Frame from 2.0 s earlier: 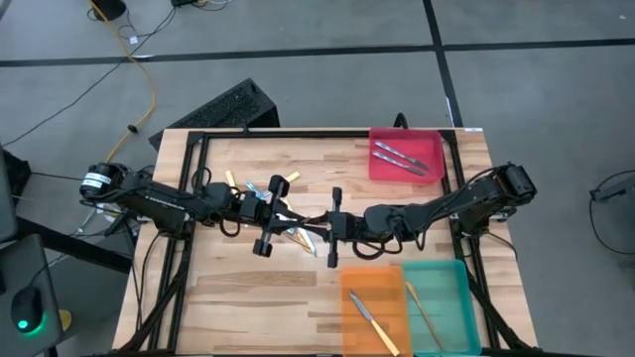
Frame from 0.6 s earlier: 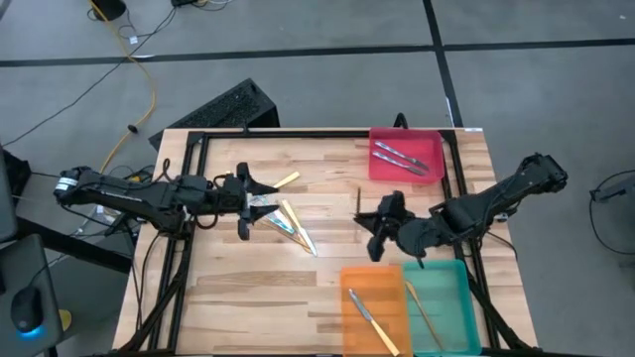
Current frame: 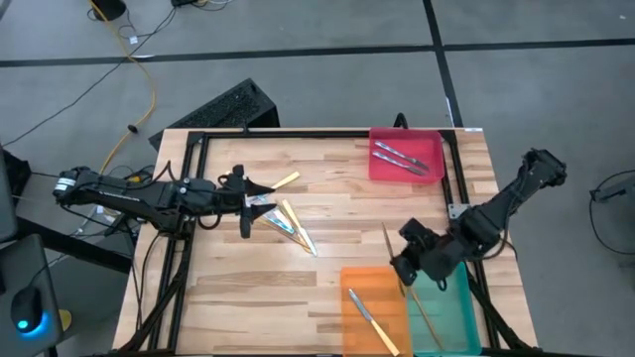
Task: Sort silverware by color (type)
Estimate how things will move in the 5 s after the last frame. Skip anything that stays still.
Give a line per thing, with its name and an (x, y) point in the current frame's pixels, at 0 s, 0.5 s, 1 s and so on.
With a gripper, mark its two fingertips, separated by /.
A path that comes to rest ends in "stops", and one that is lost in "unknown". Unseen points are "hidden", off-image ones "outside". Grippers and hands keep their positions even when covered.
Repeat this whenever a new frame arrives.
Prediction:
slim gold knife: (394, 259) (427, 286) (432, 296) (437, 304) stops
robot's right gripper: (391, 265)/(392, 264) (423, 289)/(423, 288) (439, 303)/(439, 302) (438, 307)/(438, 306) (437, 305)/(437, 305) (436, 304)/(436, 303) (432, 303)/(433, 302) (432, 301)/(433, 300) (430, 302)/(435, 298) (427, 309)/(436, 301) (437, 309)/(446, 302)

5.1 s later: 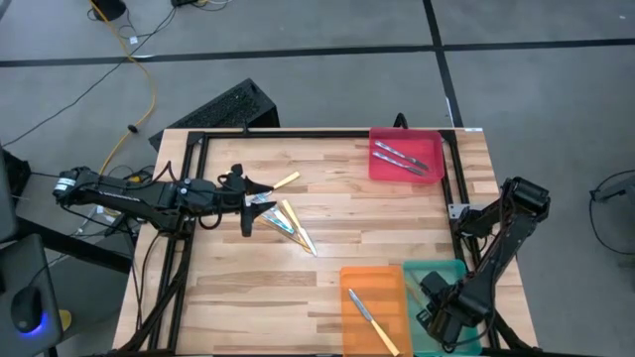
robot's left gripper: (274, 189)/(277, 201) (275, 191)/(277, 203) (275, 190)/(276, 201) (274, 186)/(275, 196) (273, 186)/(274, 197) (274, 187)/(275, 199) (275, 187)/(276, 199) (275, 187)/(276, 200) (279, 200)/(279, 211) stops
robot's right gripper: (439, 310)/(447, 303) (441, 309)/(449, 300) (397, 260)/(402, 249) (362, 235)/(366, 223) (342, 214)/(343, 202) (357, 214)/(357, 202) (393, 177)/(392, 165) (414, 188)/(413, 177) (397, 203)/(396, 193) stops

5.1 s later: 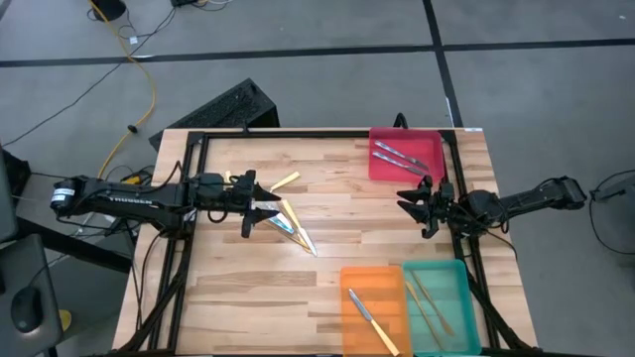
robot's left gripper: (281, 199)/(281, 211) (281, 198)/(281, 210) (281, 198)/(281, 210) (281, 199)/(281, 210) (280, 199)/(281, 210) (273, 210)/(272, 222) (269, 212)/(269, 224) (268, 212)/(269, 224) (274, 200)/(276, 211) (271, 182)/(275, 192) (275, 177)/(281, 186)

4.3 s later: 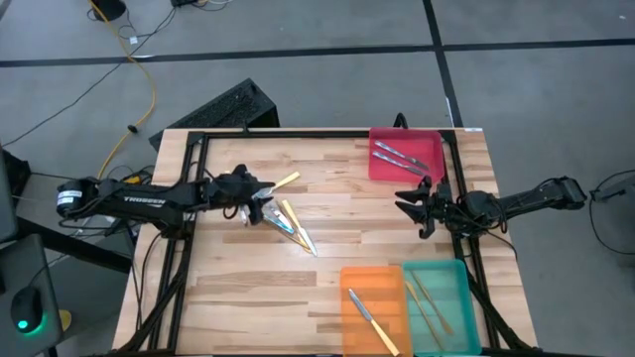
yellow-handled knife with silver blade: (273, 188) (273, 188) (273, 188) (273, 188) (273, 189) (274, 187) (282, 182) (297, 178) (302, 178) (302, 182) (303, 187)
robot's left gripper: (269, 186)/(274, 196) (271, 178)/(276, 187) (279, 178)/(284, 187) (277, 183)/(283, 192) (279, 189)/(280, 190) (283, 185)/(284, 186) (291, 177)/(292, 178) (304, 172)/(305, 173) (310, 171)/(310, 172) (310, 176)/(310, 178) (310, 181)/(310, 183)
robot's right gripper: (394, 203)/(395, 194) (395, 202)/(395, 193) (394, 203)/(394, 193) (394, 203)/(394, 194) (394, 203)/(394, 194) (393, 204)/(394, 195) (393, 204)/(394, 195) (393, 204)/(394, 195) (394, 199)/(395, 190) (386, 189)/(389, 181) (347, 192)/(354, 177)

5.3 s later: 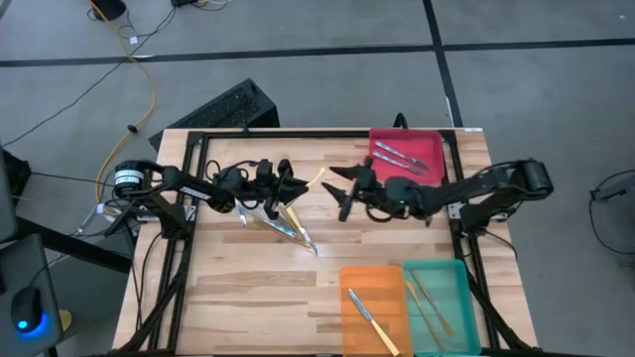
yellow-handled knife with silver blade: (304, 189) (303, 190) (302, 190) (302, 190) (303, 192) (310, 190) (324, 194) (339, 211) (351, 245) (362, 277) (366, 297)
robot's left gripper: (310, 184)/(309, 186) (308, 185)/(308, 187) (309, 185)/(308, 187) (308, 184)/(308, 186) (310, 184)/(309, 188) (314, 186)/(312, 197) (313, 186)/(313, 195) (313, 194)/(311, 201) (311, 205)/(307, 212) stops
robot's right gripper: (321, 184)/(330, 168) (307, 190)/(314, 172) (306, 188)/(312, 171) (308, 183)/(309, 179) (308, 183)/(309, 180) (310, 180)/(312, 176) (323, 182)/(324, 179) (340, 200)/(342, 198) (349, 236)/(351, 234) (357, 266)/(358, 264) (360, 287)/(362, 285)

